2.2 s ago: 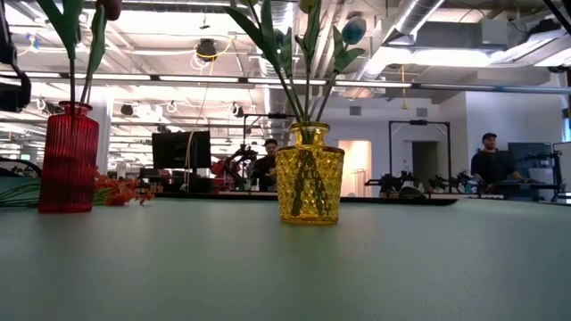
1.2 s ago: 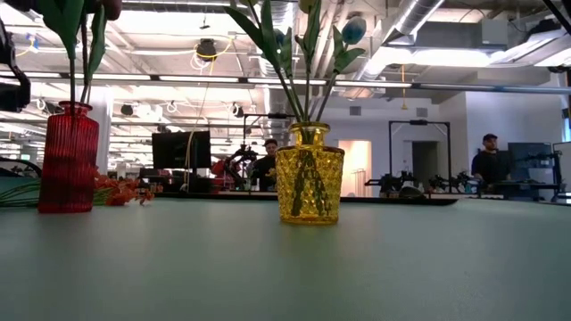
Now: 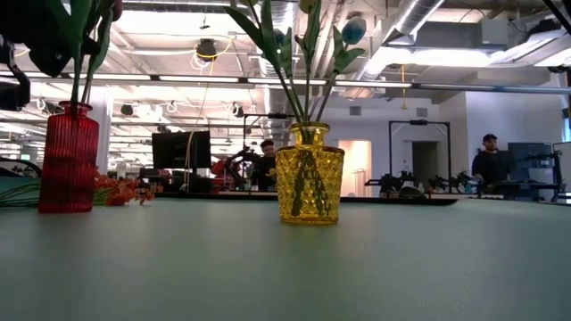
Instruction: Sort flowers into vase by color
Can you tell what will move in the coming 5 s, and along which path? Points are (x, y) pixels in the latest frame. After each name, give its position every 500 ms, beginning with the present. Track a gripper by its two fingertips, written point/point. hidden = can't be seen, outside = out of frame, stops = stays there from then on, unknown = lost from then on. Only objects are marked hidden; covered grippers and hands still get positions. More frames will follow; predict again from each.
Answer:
red ribbed glass vase: (69, 159) (67, 158) (62, 158) (59, 157) (59, 157) (56, 156) (59, 157) stops
orange flower bunch with drooping bloom: (91, 18) (94, 38) (90, 43) (82, 52) (75, 57) (70, 60) (79, 65) (87, 70) stops
red tulip: (89, 85) (87, 85) (81, 85) (72, 84) (68, 84) (63, 84) (70, 84) (79, 85) stops
tulip with broad green leaves: (76, 67) (68, 67) (62, 67) (43, 68) (43, 68) (37, 68) (50, 67) (63, 67) stops
robot's left gripper: (98, 48)/(98, 48) (91, 73)/(91, 72) (84, 81)/(80, 75) (65, 93)/(52, 76) (73, 83)/(63, 68) (59, 89)/(49, 73) (73, 58)/(58, 39) (44, 77)/(29, 65) (59, 42)/(48, 29) outside outside

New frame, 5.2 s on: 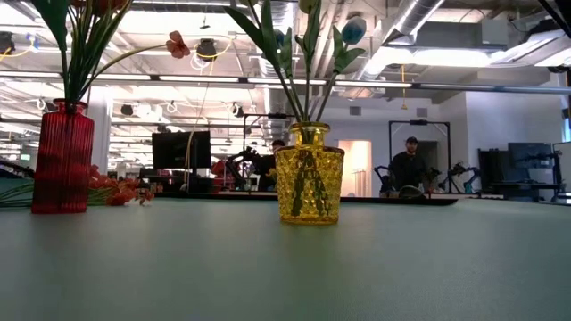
orange flower bunch: (76, 192) (76, 192) (76, 192) (76, 192) (76, 192) (81, 192) (101, 187) (118, 183) hidden hidden hidden
yellow tulip: (285, 87) (285, 88) (302, 86) stops
robot's left gripper: outside (179, 54)/(186, 55) (136, 112)/(143, 110) (85, 138)/(95, 136) (57, 160)/(68, 159) (61, 187)/(71, 189) (77, 201)/(85, 203) (129, 166)/(129, 166) (158, 61)/(158, 61) outside outside
robot's right gripper: outside outside/(168, 8) (241, 30)/(247, 45) outside outside outside outside outside outside outside outside

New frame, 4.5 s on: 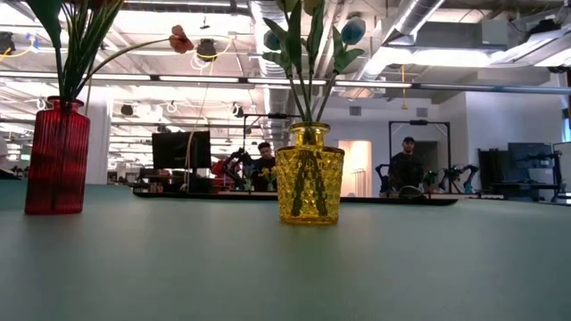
orange flower bunch: hidden hidden hidden hidden hidden (66, 10) (75, 16) (78, 21) stops
robot's right gripper: outside outside outside/(237, 17) outside outside outside outside outside outside outside outside

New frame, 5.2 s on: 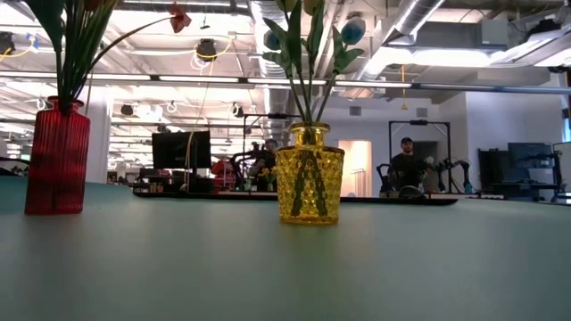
robot's right gripper: outside outside/(9, 16) outside/(39, 85) outside/(23, 68) outside (43, 9)/(96, 25) outside outside outside (82, 6)/(83, 7) (84, 9)/(85, 10)

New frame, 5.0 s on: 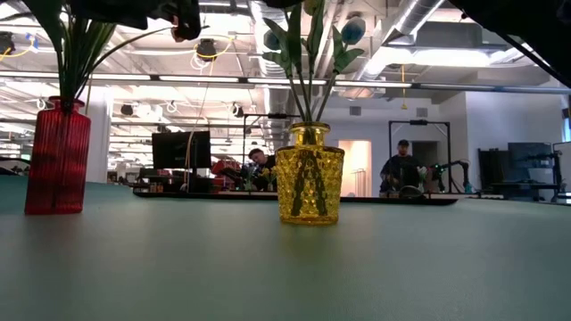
orange flower bunch with drooping bloom: (84, 67) (87, 69) (91, 70) (107, 73) (99, 70) (93, 68) (85, 66) stops
orange flower bunch: (77, 22) (79, 23) (83, 27) (99, 42) (92, 52) (83, 57) (70, 58) (64, 58) (63, 59) (58, 60) (57, 61)
red tulip: (75, 85) (77, 85) (81, 85) (98, 87) (90, 84) (85, 83) (77, 82) (75, 82) stops
tulip with broad green leaves: (61, 67) (64, 67) (69, 67) (83, 67) (72, 65) (66, 65) (58, 65) (56, 65) (56, 66) (52, 67) (51, 67)
robot's right gripper: (84, 9)/(85, 10) (86, 13)/(87, 14) (87, 16)/(88, 16) (95, 46)/(96, 47) (86, 70)/(87, 71) (75, 82)/(76, 83) (58, 74)/(66, 77) (59, 77)/(80, 84) (48, 69)/(85, 81) (55, 60)/(93, 73) (83, 9)/(118, 29)

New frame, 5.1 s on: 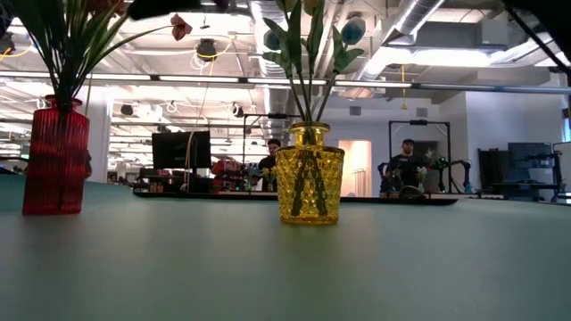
robot's left gripper: outside outside outside outside outside outside outside outside outside (158, 36)/(158, 36) (158, 78)/(158, 78)
robot's right gripper: outside/(131, 16) outside outside outside outside outside outside outside outside/(490, 8) (498, 10)/(495, 12) (507, 7)/(505, 8)

